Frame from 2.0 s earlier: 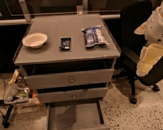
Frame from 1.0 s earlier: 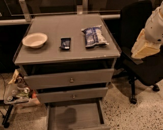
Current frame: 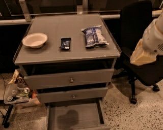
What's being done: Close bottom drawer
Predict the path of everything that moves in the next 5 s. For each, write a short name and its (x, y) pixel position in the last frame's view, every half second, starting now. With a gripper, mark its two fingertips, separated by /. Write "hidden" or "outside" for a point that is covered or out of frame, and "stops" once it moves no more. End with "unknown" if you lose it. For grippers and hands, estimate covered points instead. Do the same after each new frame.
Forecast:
robot gripper with yellow fingers: (131, 59)/(131, 63) (125, 81)/(126, 84) (118, 105)/(119, 108) (118, 110)/(119, 113) (118, 119)/(119, 122) outside outside outside outside outside outside

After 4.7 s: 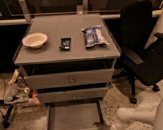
gray wooden drawer: (76, 118) (76, 118) (76, 118) (76, 118) (76, 118) (76, 118) (76, 118) (76, 117) (76, 116) (75, 114) (75, 112)
robot gripper with yellow fingers: outside outside outside outside outside outside outside outside (98, 129)/(99, 129) (98, 128)/(99, 129) (99, 124)/(100, 126)

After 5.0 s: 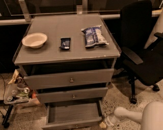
gray wooden drawer: (75, 112) (75, 110) (75, 110) (75, 109) (75, 108) (75, 107) (75, 107) (75, 107) (75, 107) (75, 106) (74, 105)
robot gripper with yellow fingers: (99, 124)/(100, 126) (100, 120)/(101, 122) (100, 120)/(101, 122) (100, 118)/(101, 120) (100, 116)/(101, 118) (101, 115)/(102, 117) (102, 116)/(103, 118) (101, 118)/(102, 120) (101, 118)/(102, 120) (100, 116)/(101, 119) (100, 115)/(101, 117)

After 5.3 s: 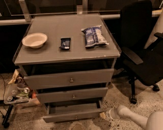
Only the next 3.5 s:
gray wooden drawer: (74, 105) (74, 103) (74, 100) (74, 99) (74, 97) stops
robot gripper with yellow fingers: (99, 113)/(100, 116) (99, 111)/(100, 114) (98, 109)/(99, 111) (98, 106)/(99, 109) (98, 104)/(98, 106) (97, 103)/(98, 106) (100, 105)/(101, 107) (104, 108)/(105, 111)

